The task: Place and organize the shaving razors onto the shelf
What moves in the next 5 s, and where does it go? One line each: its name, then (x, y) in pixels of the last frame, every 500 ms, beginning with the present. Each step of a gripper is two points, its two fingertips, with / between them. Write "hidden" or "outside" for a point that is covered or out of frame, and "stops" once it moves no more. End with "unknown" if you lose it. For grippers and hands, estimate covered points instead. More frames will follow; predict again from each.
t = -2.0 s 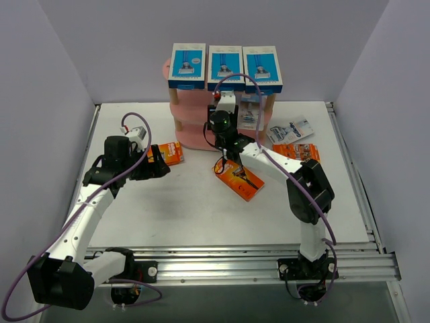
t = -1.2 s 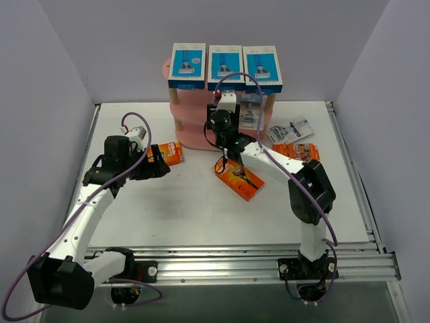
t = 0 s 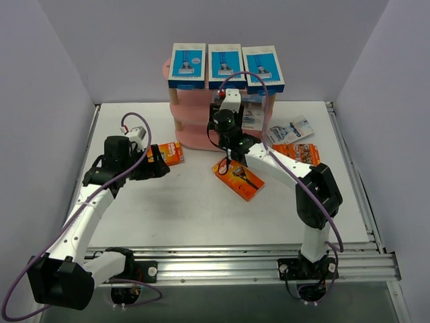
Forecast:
robot's left gripper: (150, 171)/(169, 169) (149, 171)/(168, 169) (147, 170)/(167, 168) (145, 169)/(165, 167) (143, 169)/(163, 166) stops
robot's right gripper: (217, 115)/(232, 115) (214, 116)/(230, 117) (222, 128)/(238, 129) (243, 152)/(258, 154) (286, 156)/(298, 164) (306, 129)/(315, 139) (308, 123)/(316, 133) (309, 128)/(316, 137) (309, 128)/(311, 132) (309, 128)/(311, 130) (318, 124)/(319, 126)

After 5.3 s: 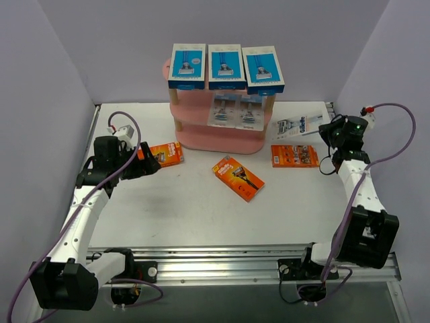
clear razor blister pack: (298, 126) (289, 149) (264, 172) (248, 176) (240, 175) (238, 175) (234, 180) (232, 183) hidden (202, 205) (201, 209)
robot's left gripper: (140, 169)/(160, 165) (142, 170)/(161, 167) (154, 170)/(174, 173) (191, 184)/(211, 202) (215, 194)/(229, 215) (217, 186)/(228, 200) (221, 193)/(223, 196) (216, 201)/(217, 203) (189, 200)/(191, 201) (189, 206)/(191, 206) (174, 214)/(189, 209)
robot's right gripper: (321, 126)/(323, 129) (315, 150)/(317, 152) (290, 168)/(292, 170) (273, 174)/(275, 175) (267, 171)/(268, 173) (267, 172)/(269, 173) (266, 174)/(268, 175) (262, 169)/(268, 175) (261, 171)/(267, 178) (260, 176)/(266, 182) (260, 178)/(266, 185)

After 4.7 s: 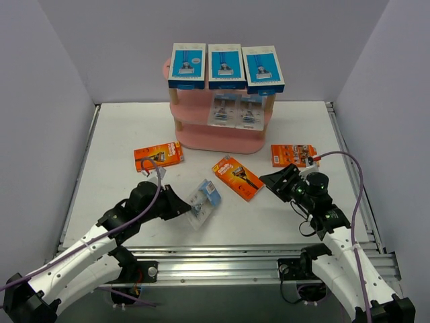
clear razor blister pack: (202, 205) (200, 212) (200, 213) (200, 213) (200, 213) (200, 213) (200, 213) (201, 213) (201, 210) (200, 206) (199, 205)
robot's left gripper: (188, 207)/(190, 207) (168, 216)/(185, 211) (175, 218)/(194, 219) (180, 218)/(197, 223) (190, 215)/(205, 222) (188, 217)/(203, 224) (186, 220)/(201, 226) (187, 222)/(199, 227) (189, 222)/(201, 225) (189, 218)/(202, 218) (187, 215)/(201, 216)
robot's right gripper: (260, 178)/(266, 184) (260, 179)/(266, 186) (259, 181)/(266, 188) (260, 183)/(267, 189) (260, 183)/(267, 189) stops

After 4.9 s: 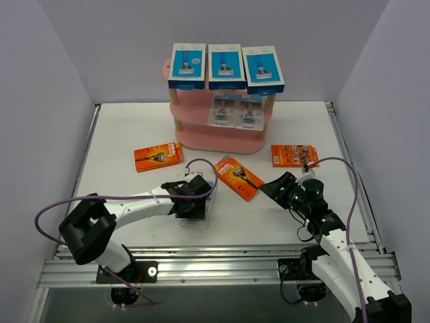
clear razor blister pack: (199, 205) (198, 205) (198, 205) (198, 205) (198, 205) (198, 205) (195, 205) (189, 198) (181, 171) (175, 141) (180, 129)
robot's left gripper: (187, 216)/(201, 216) (187, 216)/(202, 218) (187, 218)/(201, 221) (187, 218)/(201, 221) (186, 217)/(201, 220) (188, 217)/(200, 219) (185, 217)/(197, 219) (176, 211)/(189, 213) (165, 183)/(178, 184) (164, 156)/(177, 158) (170, 139)/(183, 141)
robot's right gripper: (260, 186)/(268, 192) (261, 187)/(269, 193) (262, 187)/(270, 193) (262, 187)/(270, 193) (262, 187)/(270, 193) (263, 187)/(271, 193) (263, 187)/(271, 193) (263, 187)/(271, 193) (262, 188)/(270, 194) (263, 179)/(272, 185) (268, 173)/(277, 179)

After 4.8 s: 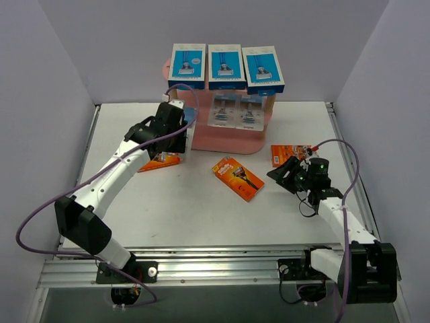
clear razor blister pack: (179, 131) (184, 126) (186, 122) (187, 123) (188, 119) (189, 117) (190, 116) (188, 134) (186, 158) (184, 172) (184, 172)
robot's left gripper: (168, 144)/(181, 146) (174, 137)/(187, 139) (176, 135)/(189, 137) (177, 135)/(189, 137) (178, 133)/(191, 134) (180, 130)/(192, 131) (180, 129)/(192, 131) (178, 129)/(195, 131) (177, 129)/(195, 130) (166, 147)/(186, 148) (166, 184)/(184, 181)
robot's right gripper: (268, 174)/(276, 180) (270, 172)/(278, 178) (271, 171)/(279, 177) (272, 171)/(280, 178) (273, 171)/(281, 177) (274, 171)/(281, 178) (274, 170)/(281, 177) (274, 170)/(282, 177) (274, 170)/(282, 176) (276, 169)/(283, 176) (276, 174)/(284, 181)

